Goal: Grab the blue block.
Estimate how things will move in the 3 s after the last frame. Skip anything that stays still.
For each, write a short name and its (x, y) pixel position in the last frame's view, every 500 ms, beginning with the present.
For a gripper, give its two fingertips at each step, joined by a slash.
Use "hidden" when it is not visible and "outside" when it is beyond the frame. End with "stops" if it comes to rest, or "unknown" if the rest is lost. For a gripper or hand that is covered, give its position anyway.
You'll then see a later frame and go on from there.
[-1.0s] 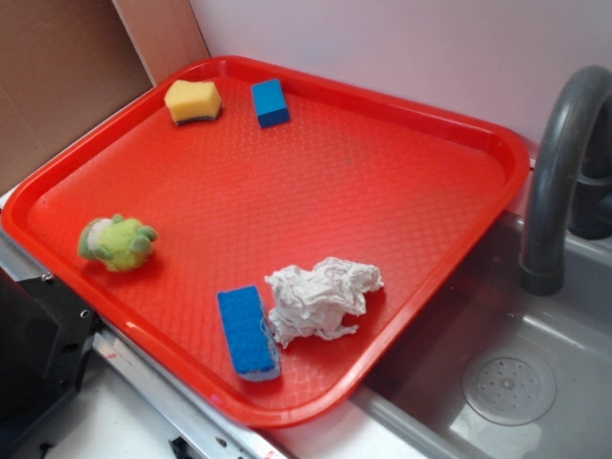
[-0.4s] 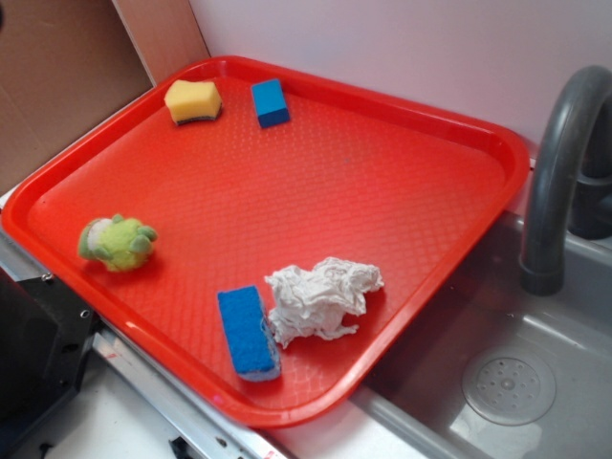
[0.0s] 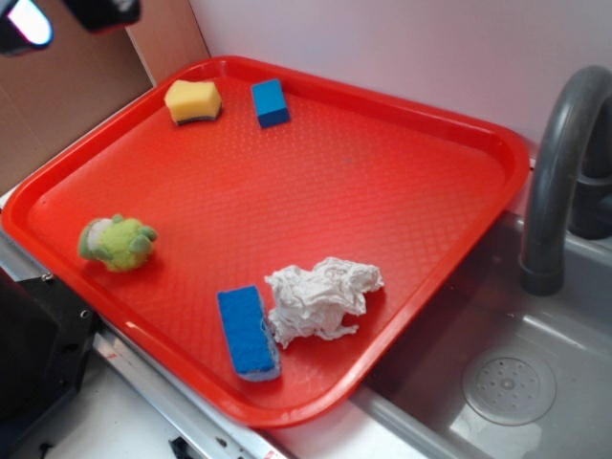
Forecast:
blue block: (270, 103) (270, 103) (270, 103) (270, 103) (271, 103) (249, 92) (210, 73)
robot's right gripper: (60, 38)/(130, 17) (162, 53)/(233, 34) (222, 89)/(286, 68) (244, 100)/(304, 84) (251, 114)/(303, 104) (256, 120)/(299, 112) (202, 81)/(251, 77)

